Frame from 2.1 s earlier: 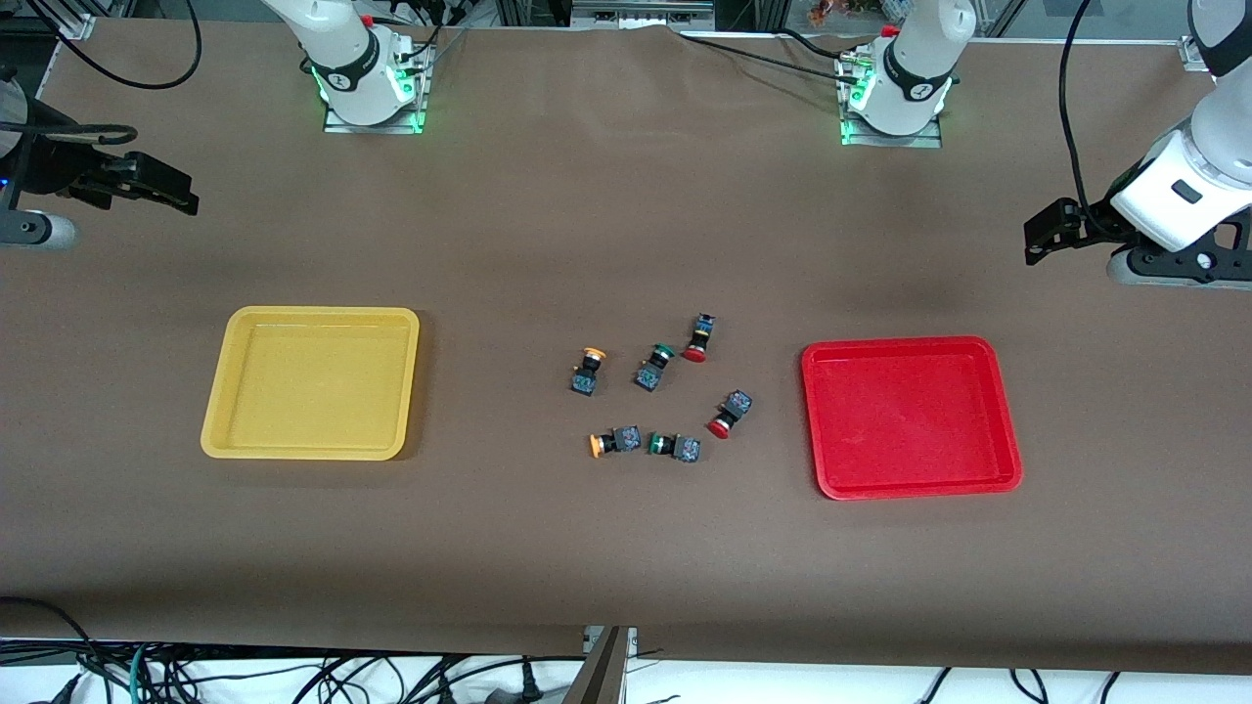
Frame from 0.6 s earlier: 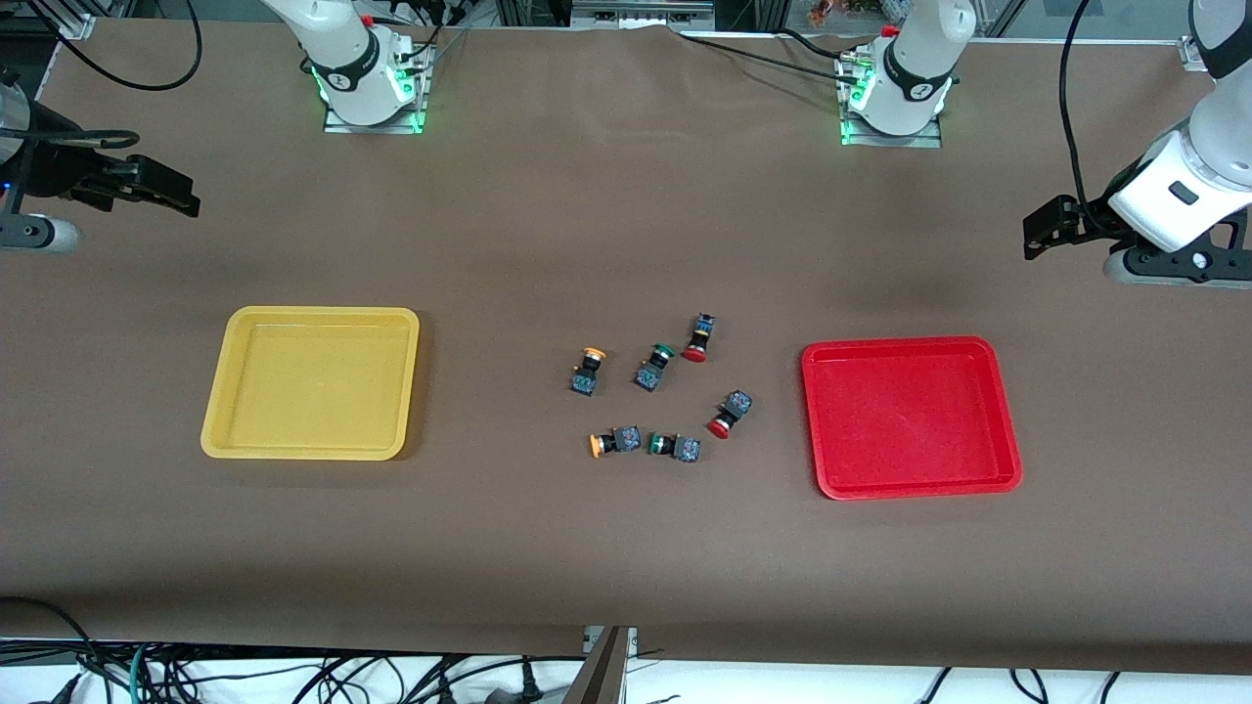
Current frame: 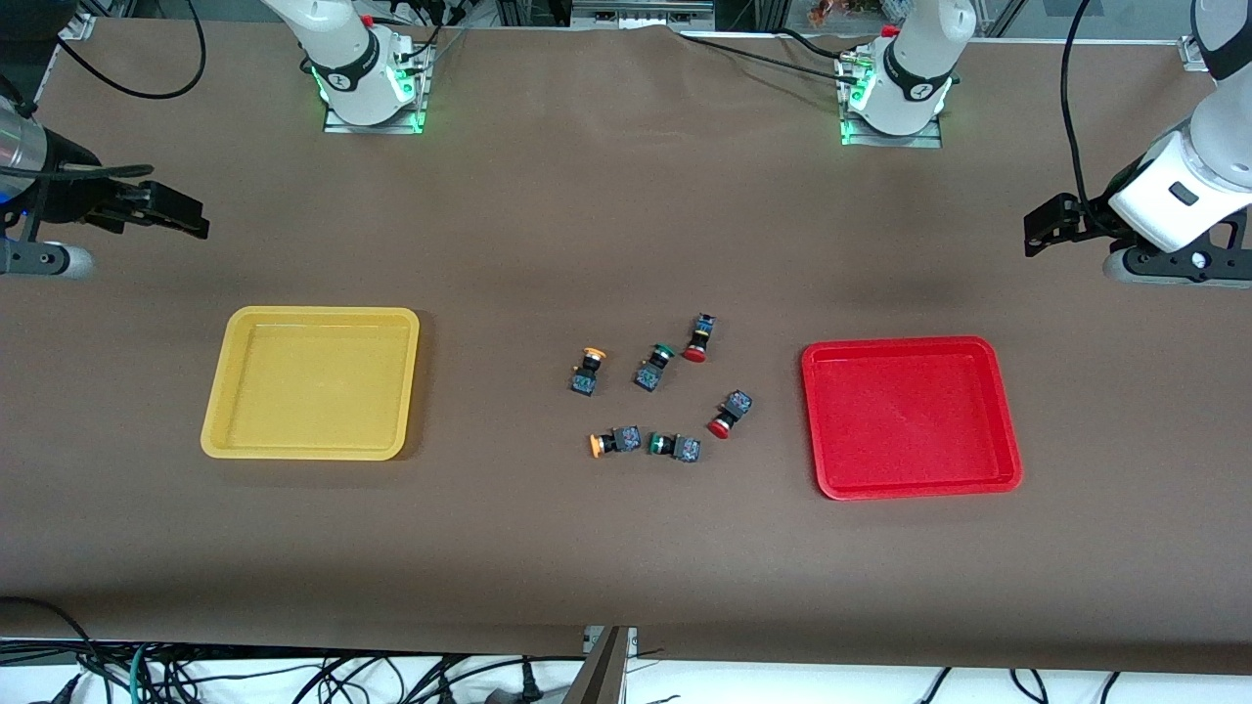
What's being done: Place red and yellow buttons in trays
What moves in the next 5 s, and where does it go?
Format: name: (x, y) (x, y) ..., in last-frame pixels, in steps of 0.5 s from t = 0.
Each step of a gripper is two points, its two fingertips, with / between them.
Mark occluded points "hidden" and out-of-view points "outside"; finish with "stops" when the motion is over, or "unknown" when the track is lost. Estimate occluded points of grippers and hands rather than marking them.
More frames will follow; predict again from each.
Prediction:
robot's left gripper: (1030, 248)/(1108, 252) (1006, 265)/(1079, 270) (963, 307)/(1031, 314) (886, 344)/(948, 356) (799, 382)/(855, 399) (741, 393)/(793, 407) (704, 399)/(754, 414) (706, 399)/(749, 412) (715, 405)/(736, 412) (725, 416)/(747, 422) (807, 422)/(831, 429)
robot's right gripper: (126, 226)/(203, 231) (128, 234)/(205, 237) (126, 235)/(204, 237) (240, 294)/(308, 295) (366, 334)/(426, 342) (452, 346)/(506, 359) (513, 347)/(564, 360) (541, 362)/(589, 373) (556, 371)/(605, 381) (563, 376)/(603, 383) (576, 378)/(598, 382)

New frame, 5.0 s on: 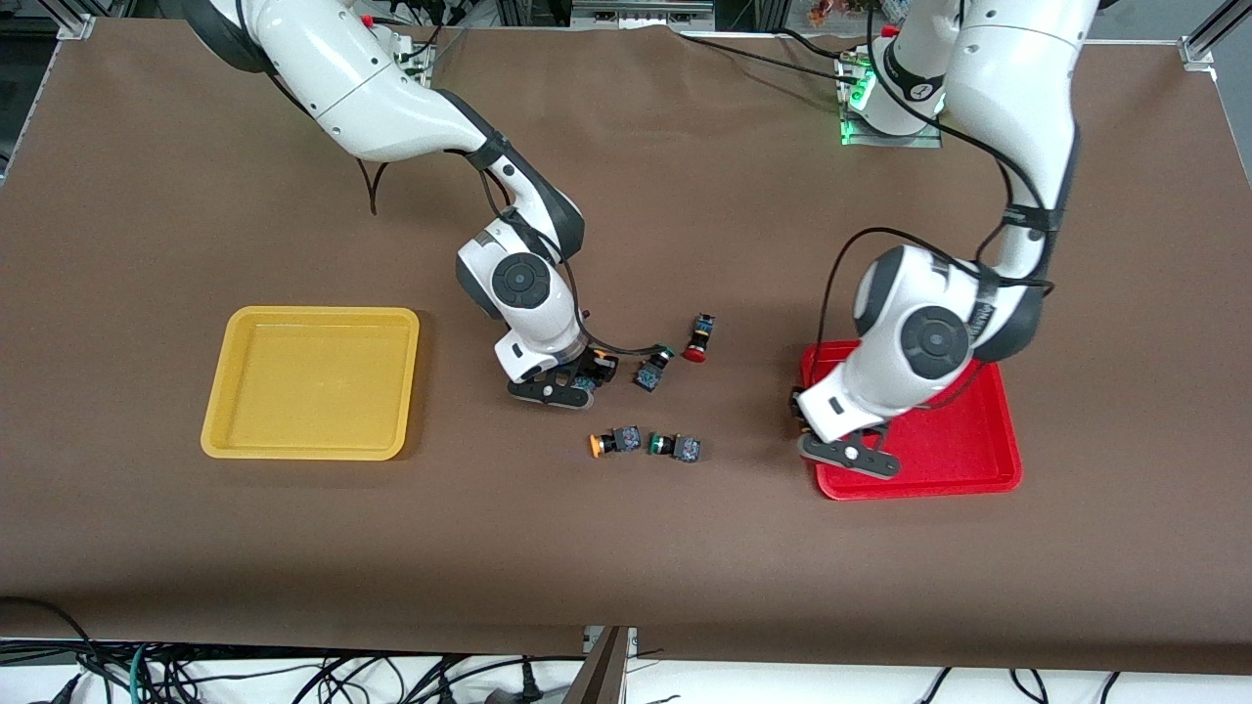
yellow push button: (587, 372) (529, 376) (470, 381) (388, 380) (309, 372) (284, 372) stops
robot's left gripper: (805, 422)/(829, 429) (902, 429)/(926, 434) (939, 413)/(963, 416) (929, 411)/(960, 414) (927, 403)/(981, 411) (876, 380)/(933, 392) (749, 338)/(803, 353) (676, 321)/(727, 333) (670, 317)/(717, 329) (678, 323)/(714, 335) (687, 328)/(704, 333)
robot's right gripper: (576, 378)/(598, 382) (563, 392)/(585, 396) (472, 396)/(497, 398) (371, 399)/(397, 397) (287, 379)/(311, 376) (268, 374)/(292, 372) (264, 380)/(290, 378) (266, 387)/(319, 381) (355, 389)/(407, 382) (448, 399)/(500, 401) (497, 414)/(545, 427)

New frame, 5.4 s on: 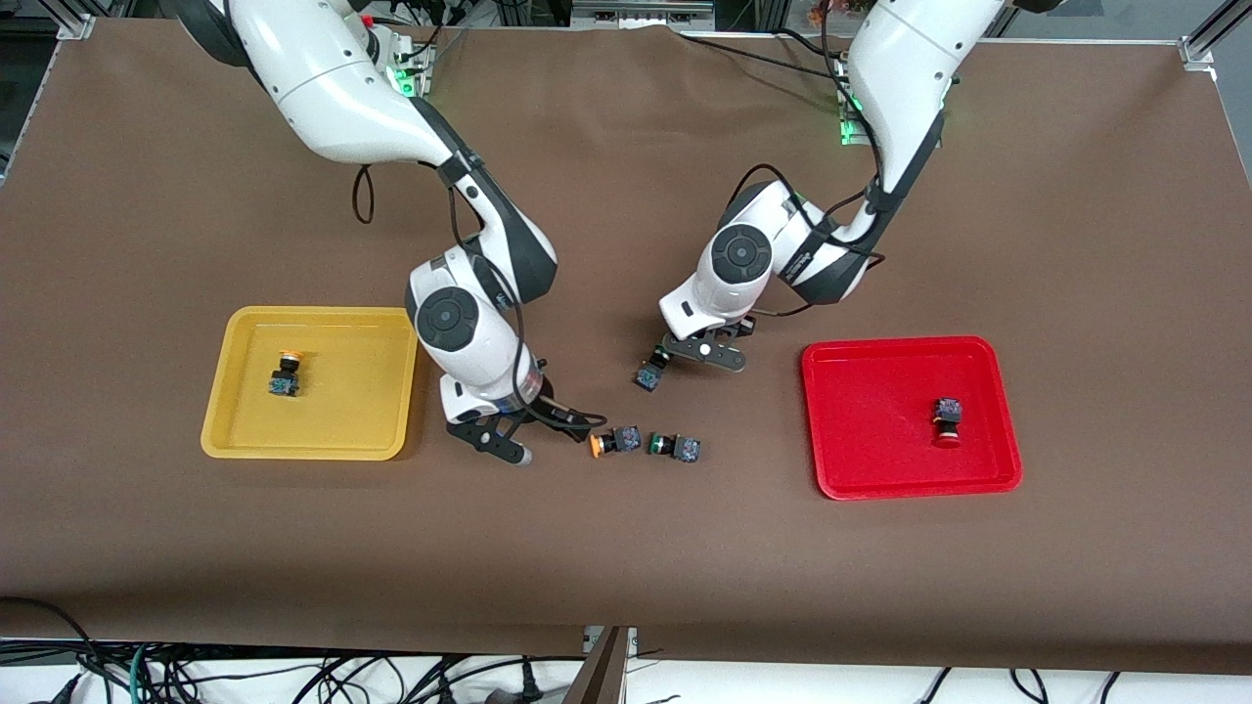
yellow push button: (614, 442) (614, 442) (614, 442) (614, 440) (613, 438) (611, 434) (573, 425) (482, 408) (398, 376) (344, 363) (348, 368)
robot's left gripper: (698, 325)/(715, 331) (770, 347)/(789, 354) (848, 385)/(866, 394) (881, 421)/(898, 429) (874, 420)/(896, 431) (879, 415)/(932, 439) (931, 368)/(997, 388) (970, 289)/(1048, 295) (1034, 260)/(1115, 258) (1045, 235)/(1123, 231) (1038, 228)/(1116, 226)
robot's right gripper: (534, 417)/(580, 438) (567, 418)/(605, 450) (587, 415)/(619, 450) (594, 418)/(626, 453) (600, 420)/(628, 451) (607, 428)/(623, 445) (568, 416)/(588, 432) (467, 402)/(491, 414) (379, 371)/(406, 376) (326, 363)/(351, 364) (336, 370)/(360, 370)

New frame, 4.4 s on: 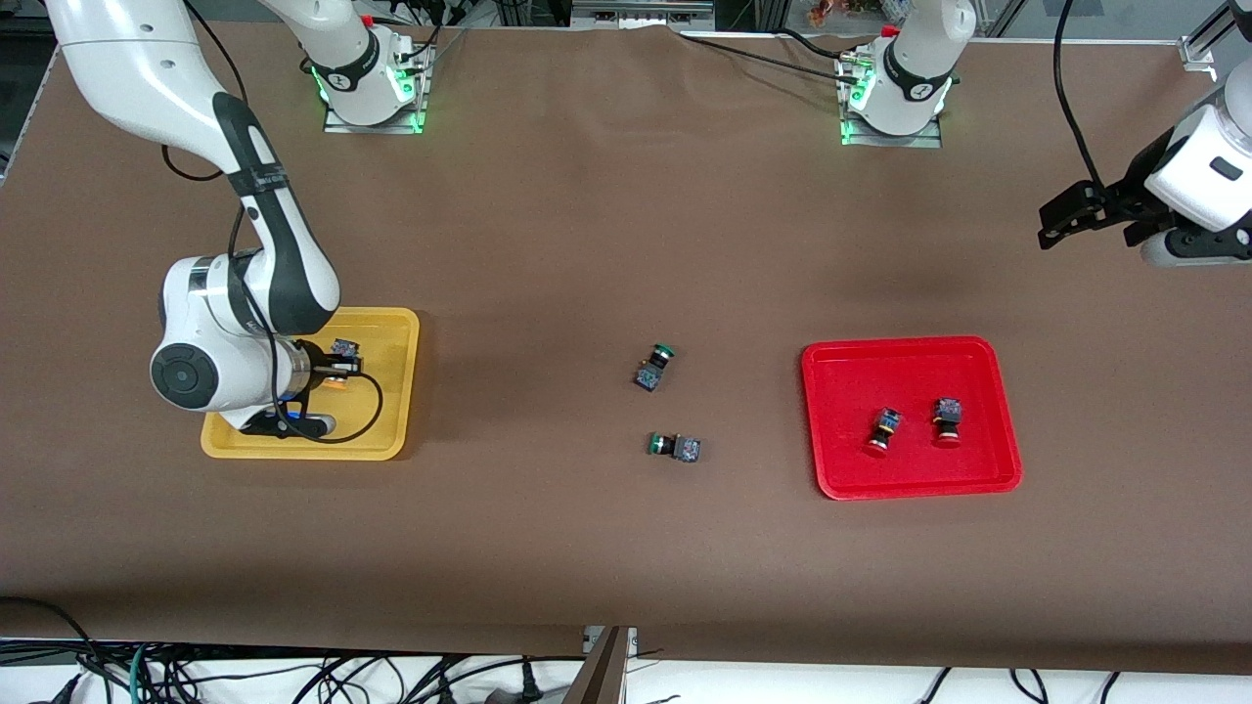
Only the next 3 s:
robot's right gripper: (328, 363)/(353, 364) (335, 369)/(359, 369) (317, 375)/(360, 375) (224, 345)/(288, 341) (146, 248)/(222, 246) (79, 202)/(165, 202) (77, 201)/(164, 200)

